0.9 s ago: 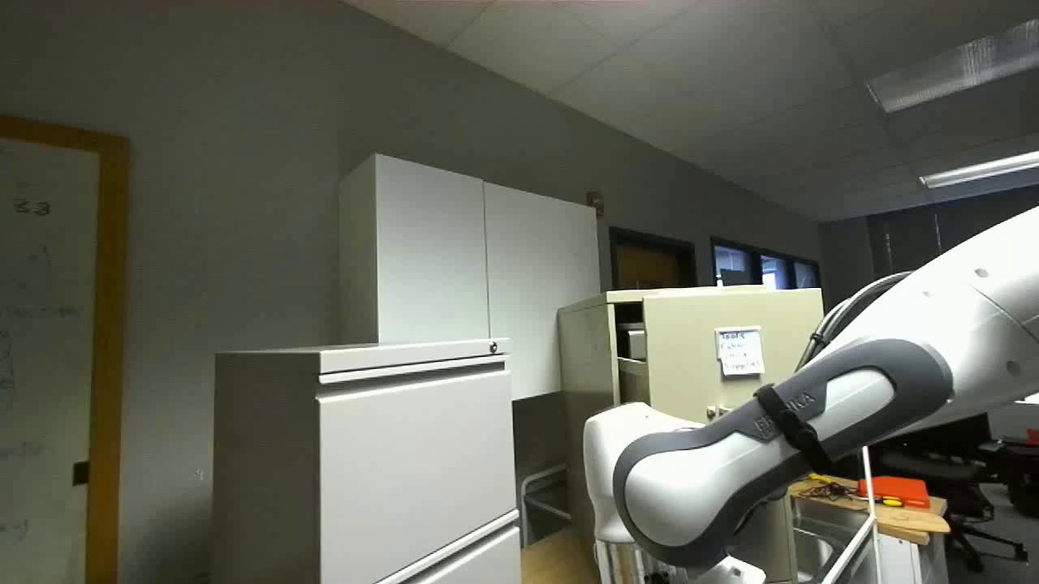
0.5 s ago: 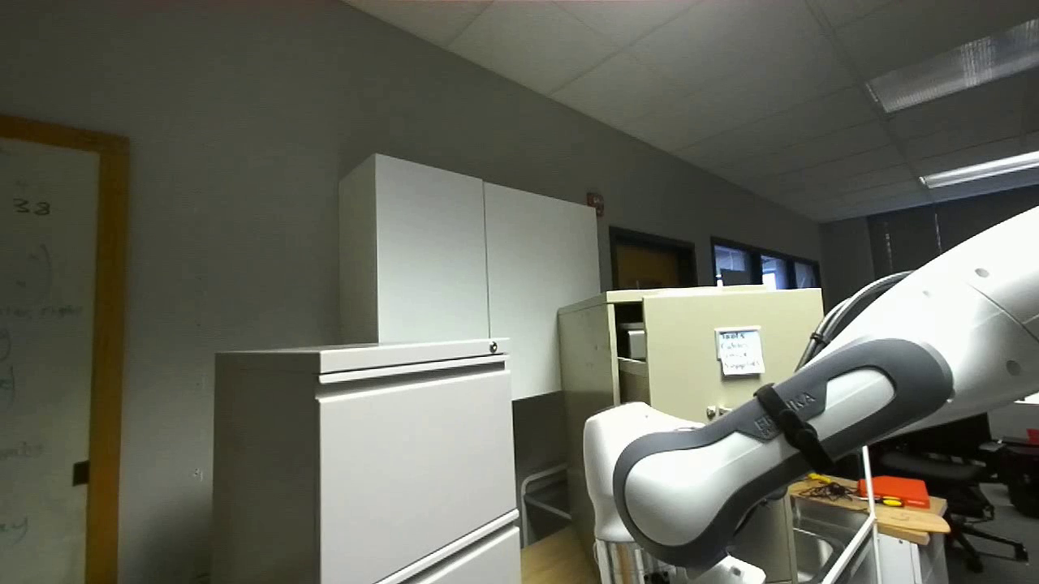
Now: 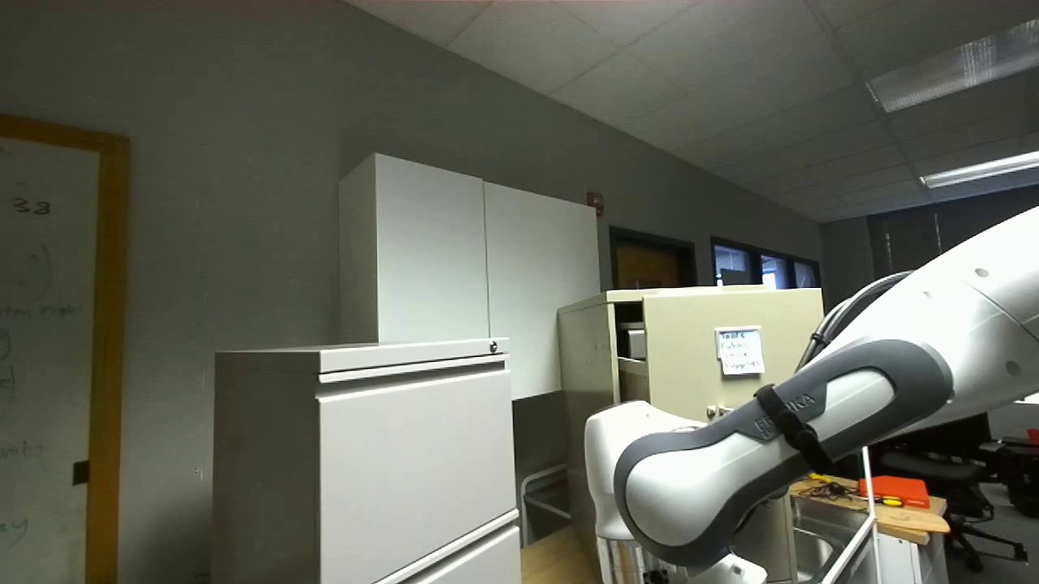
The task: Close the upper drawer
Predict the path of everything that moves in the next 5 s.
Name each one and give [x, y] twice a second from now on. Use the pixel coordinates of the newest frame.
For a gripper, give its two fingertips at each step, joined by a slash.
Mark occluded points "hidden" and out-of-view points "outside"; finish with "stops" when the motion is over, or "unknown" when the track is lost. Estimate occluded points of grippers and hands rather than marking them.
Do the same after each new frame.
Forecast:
beige filing cabinet drawer with paper label: [724, 376] [724, 376] [724, 376] [724, 376] [724, 376] [724, 376] [722, 376] [717, 374] [707, 371] [703, 368] [698, 368]
gripper: outside outside outside [695, 540]/[695, 540] [696, 468]/[696, 468] [699, 420]/[698, 420] [691, 406]/[690, 406] [682, 403]/[682, 403] [668, 398]/[668, 398] [664, 397]/[664, 397] [660, 396]/[660, 396]

